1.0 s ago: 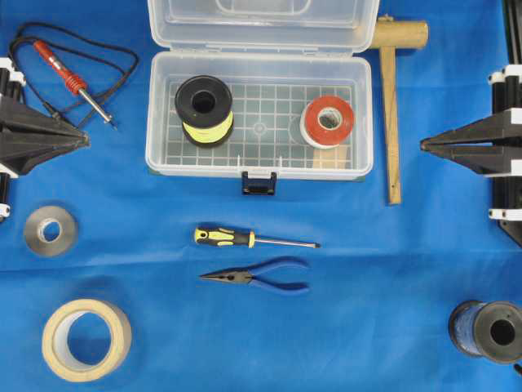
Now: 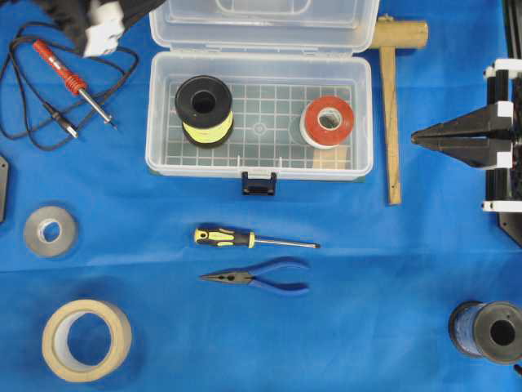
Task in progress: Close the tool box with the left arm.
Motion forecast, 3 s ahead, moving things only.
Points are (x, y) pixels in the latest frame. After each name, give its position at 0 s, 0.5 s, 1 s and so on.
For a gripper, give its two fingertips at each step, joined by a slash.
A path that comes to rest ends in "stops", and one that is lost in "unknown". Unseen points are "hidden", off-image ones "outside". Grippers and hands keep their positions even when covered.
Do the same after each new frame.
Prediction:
clear plastic tool box: (261, 88) (261, 88) (261, 88) (261, 88) (264, 90) (263, 97) (261, 105)
robot's left gripper: outside outside outside outside outside/(227, 49) (194, 110)/(201, 172) (173, 150)/(168, 219)
robot's right gripper: (430, 148)/(430, 138) (423, 152)/(423, 142) (419, 151)/(419, 141) (419, 148)/(419, 138) (420, 142)/(420, 132) (425, 137)/(425, 127) (429, 135)/(430, 126)

